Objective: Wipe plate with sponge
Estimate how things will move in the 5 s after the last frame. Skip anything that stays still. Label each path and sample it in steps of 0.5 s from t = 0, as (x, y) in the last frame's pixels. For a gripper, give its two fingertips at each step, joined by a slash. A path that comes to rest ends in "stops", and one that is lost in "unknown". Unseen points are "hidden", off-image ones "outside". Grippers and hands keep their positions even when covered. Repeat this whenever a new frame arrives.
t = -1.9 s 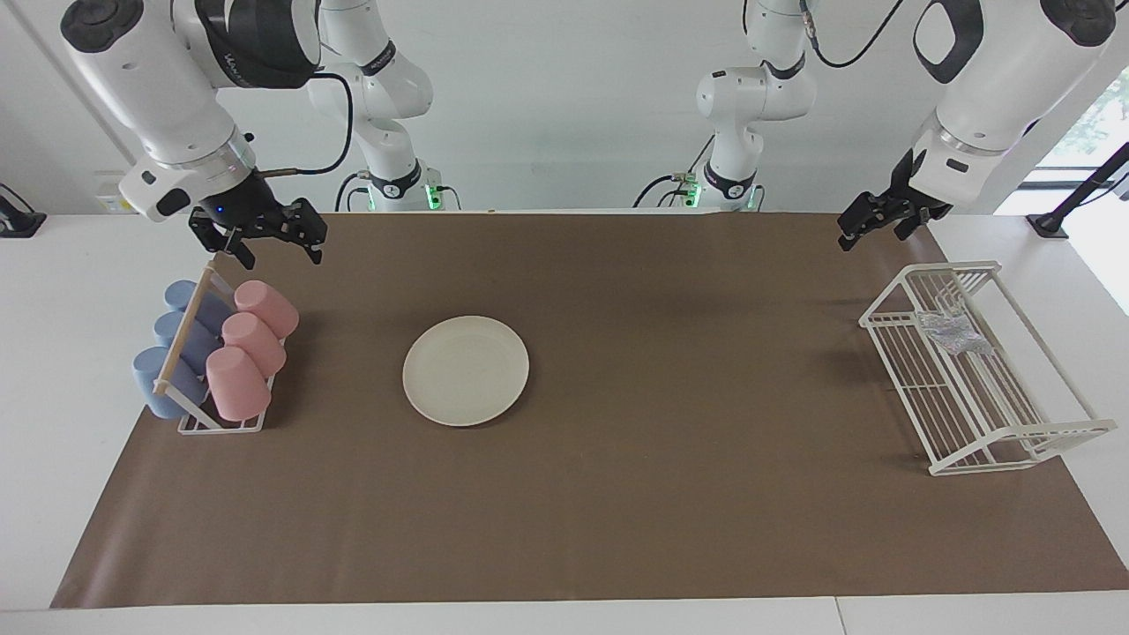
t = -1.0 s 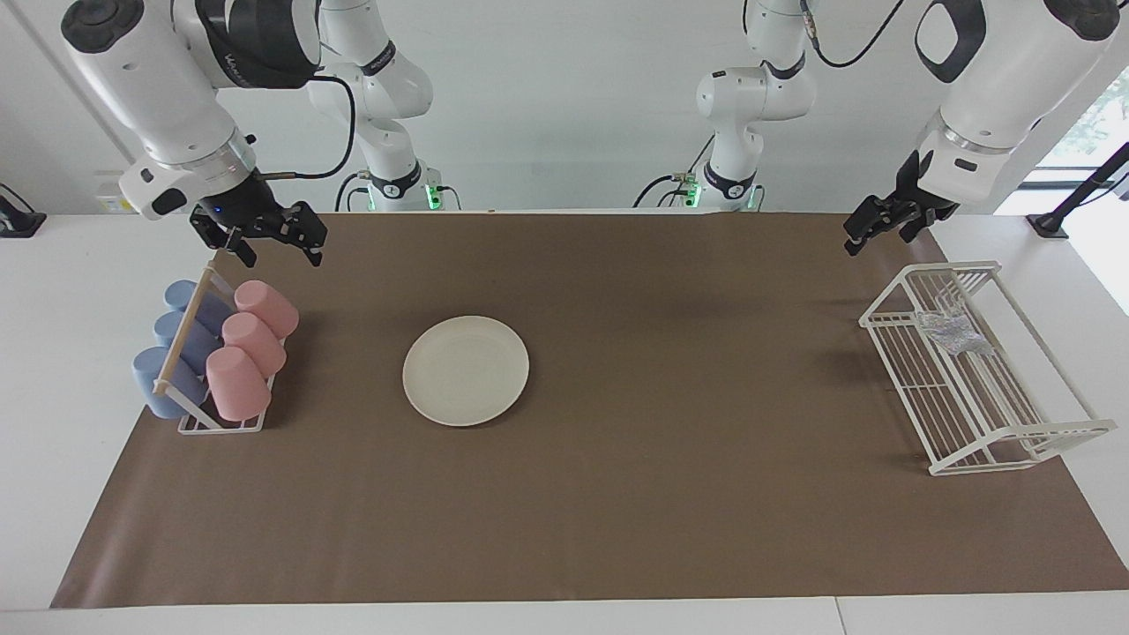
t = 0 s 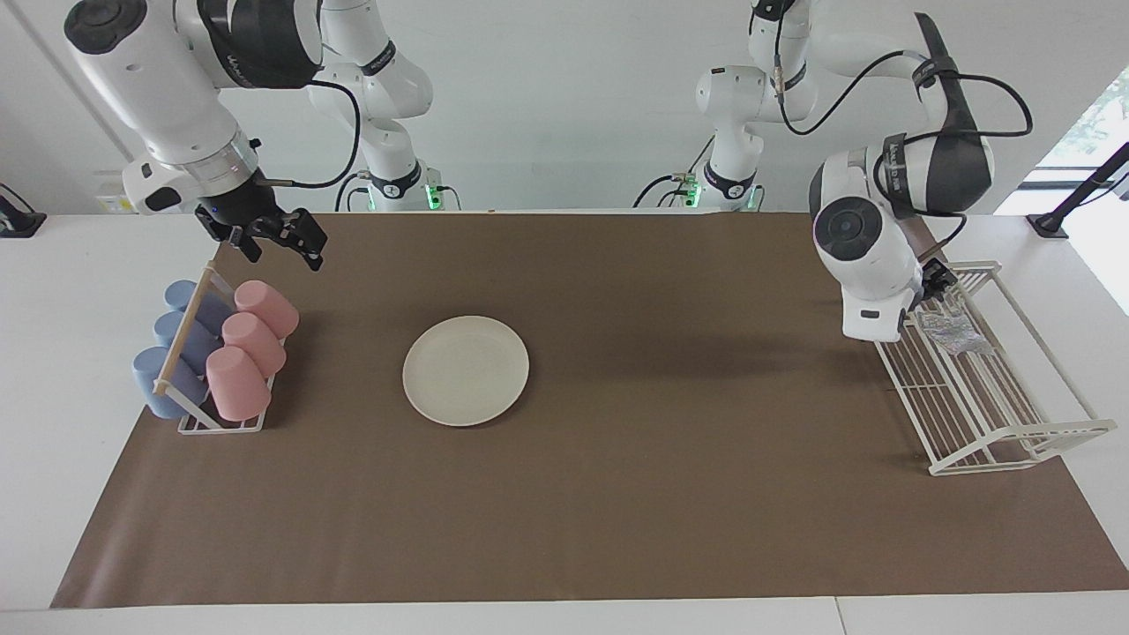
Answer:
silver mesh sponge: (954, 333) (954, 333) (958, 336) (965, 342) hidden (884, 300) (817, 266) (715, 248) (648, 243) (627, 237) (612, 233)
robot's left gripper: (897, 342)/(947, 308) (917, 356)/(966, 321) (935, 353)/(953, 340) (949, 347)/(951, 346) (943, 314)/(945, 312) (865, 293)/(866, 291) (839, 263)/(839, 262) (735, 243)/(735, 243) (667, 242)/(667, 243) (634, 232)/(634, 233) (632, 231)/(632, 232)
robot's right gripper: (267, 257)/(322, 268) (299, 250)/(346, 272) (334, 238)/(371, 271) (359, 225)/(387, 265) (421, 206)/(440, 249) (433, 202)/(454, 245) (447, 198)/(468, 240) (483, 198)/(498, 239) (551, 193)/(560, 232) (570, 192)/(578, 230) (594, 197)/(604, 231)

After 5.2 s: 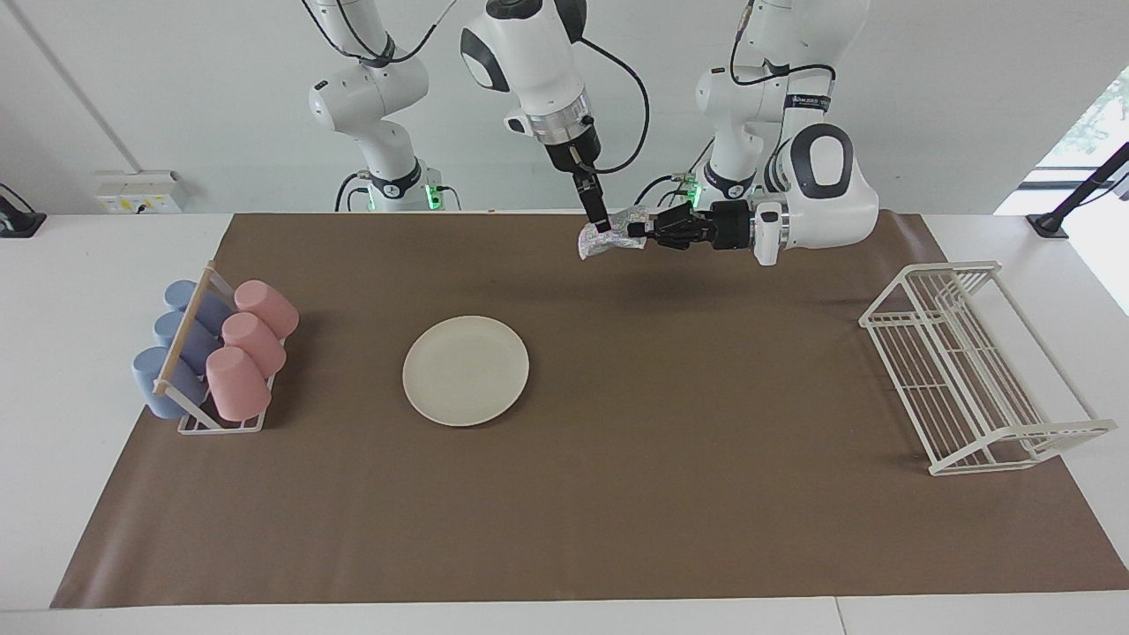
silver mesh sponge: (612, 233) (612, 233) (614, 229) (614, 231) (614, 231) (609, 234) (538, 302) (500, 350) (476, 365) (459, 371) (460, 371)
robot's left gripper: (632, 231)/(632, 232) (632, 230)/(632, 231) (633, 228)/(633, 229) (633, 228)/(633, 229) (633, 225)/(633, 229) (641, 216)/(640, 237) (666, 236)/(672, 256) (702, 266)/(722, 280) (715, 269)/(738, 283) stops
robot's right gripper: (595, 199)/(604, 233) (594, 205)/(602, 239) (601, 211)/(608, 244) (606, 227)/(610, 239) (608, 232)/(609, 235) (602, 236)/(604, 239) (530, 307)/(532, 310) (483, 357)/(485, 360) (463, 367)/(465, 370) (442, 376)/(444, 378) (465, 369)/(467, 371)

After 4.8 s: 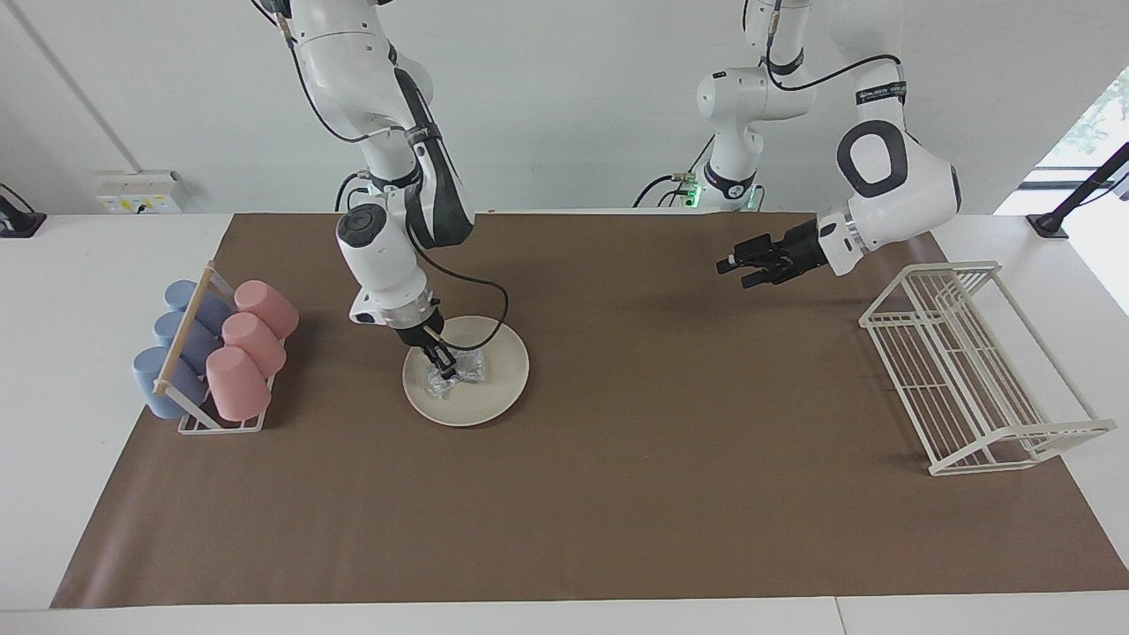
silver mesh sponge: (455, 372) (466, 370) (457, 373) (457, 373) (472, 368) (494, 363) (539, 331) (574, 292) (590, 270) stops
robot's left gripper: (721, 270)/(743, 284) (723, 270)/(745, 284) (724, 271)/(747, 285) (725, 272)/(748, 286) (724, 273)/(747, 285) (719, 273)/(742, 286) (708, 269)/(728, 284) (661, 244)/(674, 268) (631, 230)/(638, 261) (612, 233)/(621, 265) (600, 249)/(606, 266)
robot's right gripper: (448, 374)/(451, 377) (476, 365)/(478, 368) (439, 376)/(441, 379) (440, 377)/(442, 380) (469, 368)/(471, 371) (483, 366)/(484, 369) (528, 337)/(530, 341) (574, 288)/(575, 292) (582, 272)/(583, 276) stops

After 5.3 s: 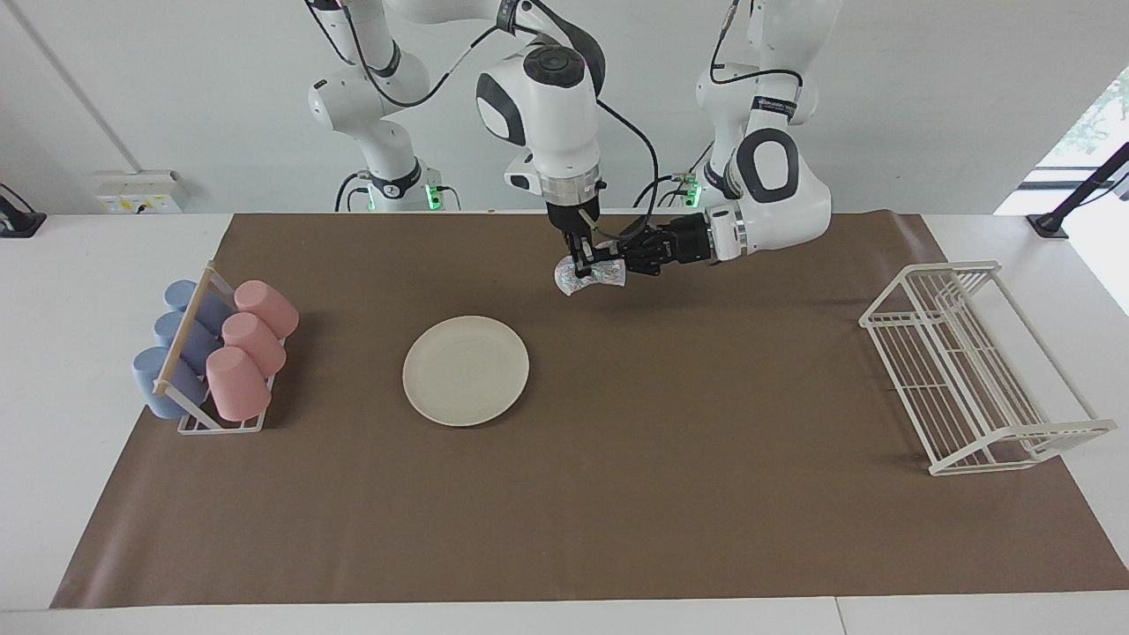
silver mesh sponge: (589, 272) (591, 275) (601, 283) (621, 298) (646, 297) (690, 280) (780, 256) (860, 242) (917, 260) (948, 303) (966, 345)
robot's left gripper: (598, 257)/(599, 260) (599, 258)/(600, 261) (608, 271)/(609, 273) (623, 282)/(624, 283) (646, 286)/(648, 286) (696, 257)/(699, 257) (774, 233)/(778, 232) (849, 223)/(853, 222) (908, 251)/(912, 249) (925, 304)/(929, 302) (952, 333)/(956, 331)
robot's right gripper: (581, 273)/(583, 277) (569, 266)/(584, 287) (456, 268)/(499, 290) (357, 269)/(412, 279) (318, 260)/(377, 261) (282, 258)/(343, 257) stops

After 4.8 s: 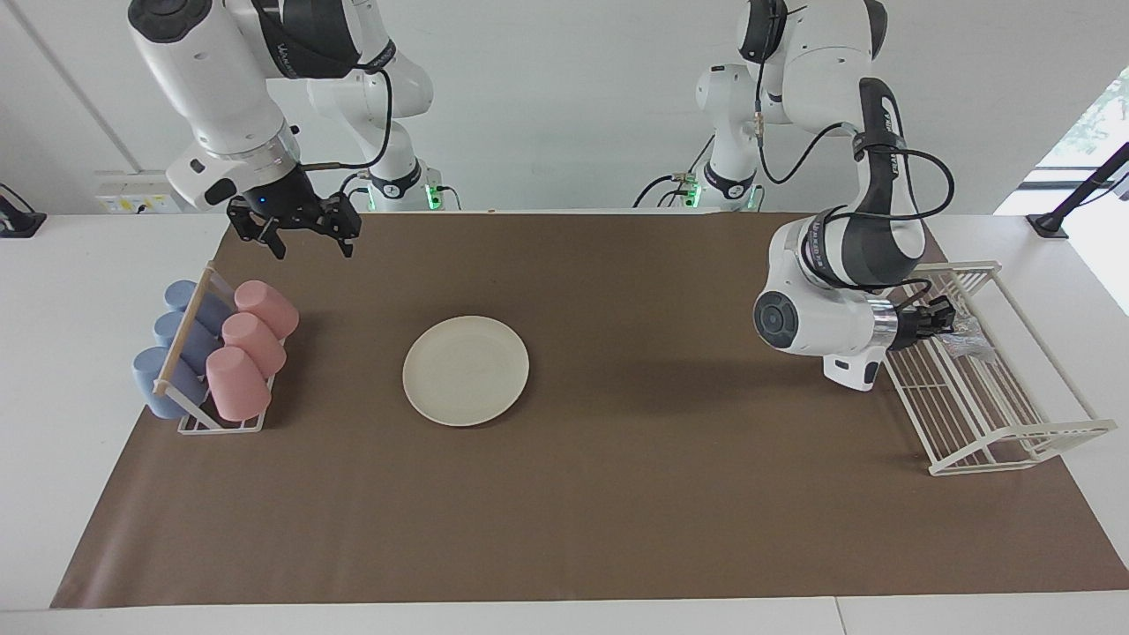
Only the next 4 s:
robot's left gripper: (947, 329)/(951, 327) (948, 342)/(952, 339) (955, 346)/(959, 344) (934, 358)/(977, 331) (927, 361)/(978, 330) (902, 343)/(957, 310) (874, 291)/(924, 265) (856, 221)/(905, 207) (846, 251)/(893, 239)

